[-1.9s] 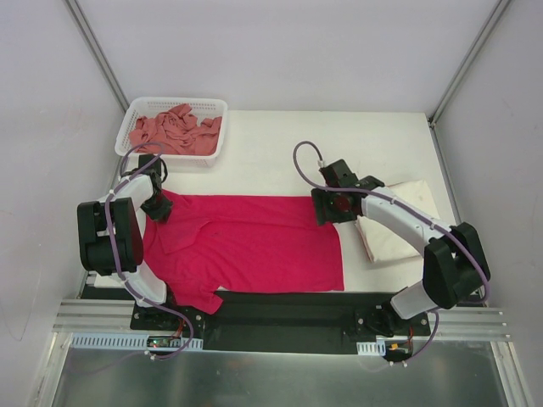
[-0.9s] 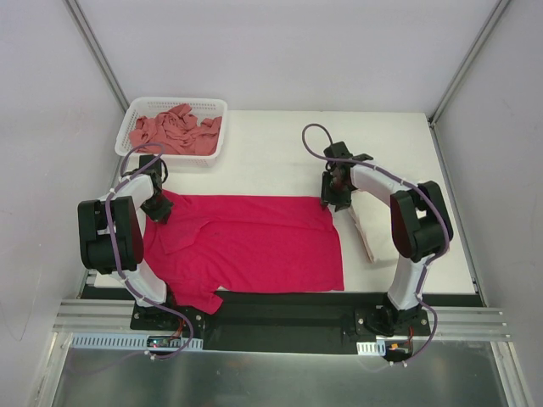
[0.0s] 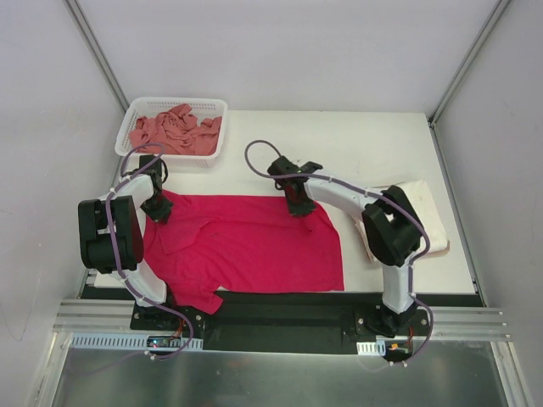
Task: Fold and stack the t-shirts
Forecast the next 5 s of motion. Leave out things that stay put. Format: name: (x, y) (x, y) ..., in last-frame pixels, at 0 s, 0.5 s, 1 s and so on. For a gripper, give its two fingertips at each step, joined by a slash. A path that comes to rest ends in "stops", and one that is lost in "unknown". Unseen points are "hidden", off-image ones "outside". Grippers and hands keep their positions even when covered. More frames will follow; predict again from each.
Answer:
crimson t-shirt: (238, 246) (237, 247) (238, 246) (238, 243) (238, 241) (239, 241) (239, 240) (239, 240) (239, 239) (241, 232) (244, 224)
robot's left gripper: (163, 222)/(163, 222) (163, 222)/(163, 222) (163, 222)/(163, 222) (163, 222)/(163, 222) (163, 222)/(163, 222) (163, 222)/(163, 222) (163, 222)/(163, 222) (163, 222)/(163, 222) (165, 220)/(165, 220) (174, 208)/(174, 208) (179, 196)/(180, 196)
robot's right gripper: (301, 215)/(305, 214) (300, 219)/(313, 214) (313, 217)/(321, 214) (307, 205)/(314, 203) (309, 201)/(312, 200) (318, 196)/(318, 196) (338, 188)/(338, 188) (319, 188)/(346, 184) (291, 208)/(315, 205) (303, 197)/(327, 197) (308, 188)/(332, 190)

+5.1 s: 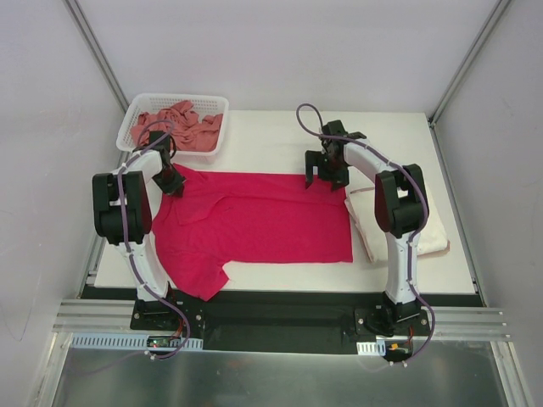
crimson t-shirt: (244, 222) (243, 221) (243, 221) (243, 221) (243, 221) (243, 221) (244, 220) (244, 220) (245, 219) (248, 213) (250, 207)
robot's left gripper: (180, 195)/(180, 195) (181, 193)/(186, 189) (177, 217)/(202, 200) (189, 290)/(211, 279) (188, 297)/(202, 289) (192, 288)/(198, 286) (198, 274)/(198, 274) (195, 278)/(195, 277) (191, 272)/(191, 272) (191, 248)/(192, 248) (199, 206)/(199, 206)
robot's right gripper: (308, 187)/(332, 189) (309, 190)/(334, 192) (306, 200)/(332, 198) (315, 223)/(342, 220) (318, 224)/(345, 222) (323, 230)/(351, 230) (323, 255)/(351, 254) (334, 262)/(353, 265) (340, 260)/(345, 261) (342, 250)/(342, 250) (342, 226)/(342, 226)

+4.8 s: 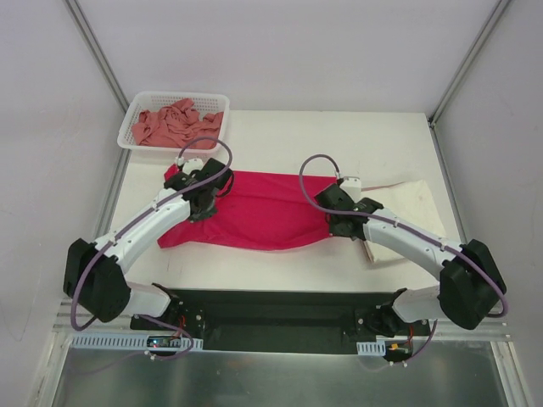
crimson t-shirt: (249, 209) (250, 203) (250, 202) (250, 202) (250, 202) (250, 202) (250, 200) (247, 206) (243, 223) (241, 235) (242, 238)
robot's left gripper: (196, 215)/(197, 215) (197, 187)/(197, 187) (206, 177)/(209, 178) (198, 172)/(225, 178) (187, 215)/(215, 210) (180, 214)/(205, 203) (178, 214)/(202, 201) (174, 227)/(198, 213) (170, 242)/(194, 225) (169, 253)/(190, 231) (190, 234)/(213, 216)
robot's right gripper: (341, 229)/(341, 229) (346, 219)/(346, 219) (345, 213)/(345, 213) (334, 212)/(352, 212) (296, 219)/(323, 215) (298, 222)/(325, 218) (301, 200)/(326, 198) (297, 217)/(322, 212) (295, 230)/(320, 226) (300, 262)/(326, 254) (302, 255)/(329, 247)

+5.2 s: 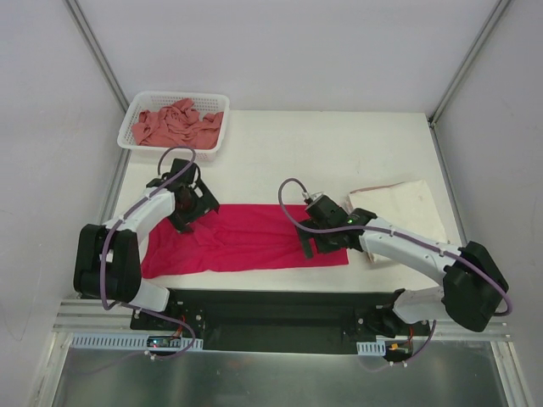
robot's left gripper: (193, 228)/(216, 211) (197, 218)/(221, 201) (188, 240)/(212, 223) (206, 232)/(229, 216) (214, 209)/(238, 196) (201, 221)/(227, 208) (192, 228)/(216, 214) (179, 194)/(204, 181) (176, 223)/(201, 207) (190, 230)/(217, 223) (198, 209)/(224, 209)

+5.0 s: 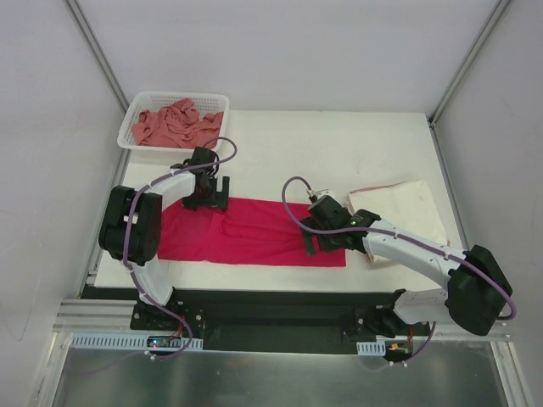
crimson t-shirt: (243, 232) (243, 232) (243, 232) (269, 224) (295, 214) (288, 208) (285, 202) stops
robot's left gripper: (198, 209)/(225, 209) (196, 202)/(224, 197) (198, 228)/(224, 218) (240, 200)/(266, 195) (292, 167)/(314, 164) (276, 151)/(297, 145) (277, 147)/(297, 140) (267, 140)/(292, 138) (217, 219)/(244, 212) (219, 240)/(244, 232) (238, 270)/(266, 267)
robot's right gripper: (309, 249)/(337, 241) (305, 237)/(332, 230) (299, 232)/(325, 226) (295, 271)/(320, 262) (281, 285)/(304, 273) (274, 281)/(298, 270) (284, 257)/(310, 249) (274, 263)/(299, 255) (276, 265)/(281, 264) (275, 268)/(275, 268) (287, 272)/(292, 272)

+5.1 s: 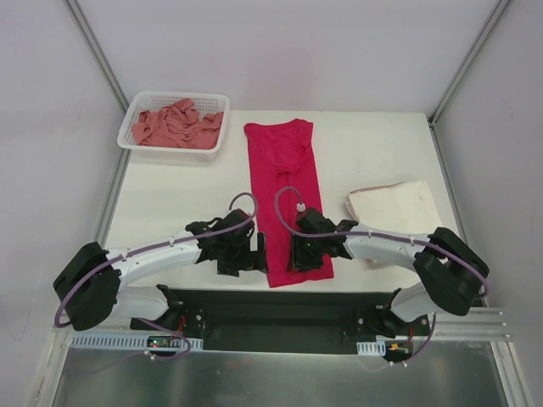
crimson t-shirt: (288, 203) (288, 203) (288, 203) (287, 205) (286, 209) (286, 207) (286, 192) (285, 186) stops
robot's left gripper: (240, 274)/(268, 271) (254, 279)/(278, 276) (267, 283)/(270, 283) (264, 285)/(265, 285) (257, 293)/(257, 293) (262, 278)/(263, 278) (264, 214)/(264, 214) (258, 190)/(258, 190) (256, 188)/(262, 187) (241, 198)/(268, 193) (233, 242)/(259, 236)
robot's right gripper: (288, 269)/(297, 270) (300, 259)/(325, 258) (320, 262)/(349, 263) (323, 274)/(341, 275) (324, 287)/(324, 287) (320, 277)/(320, 277) (317, 220)/(317, 220) (313, 194)/(313, 194) (307, 193)/(317, 194) (302, 197)/(326, 200) (325, 218)/(353, 218)

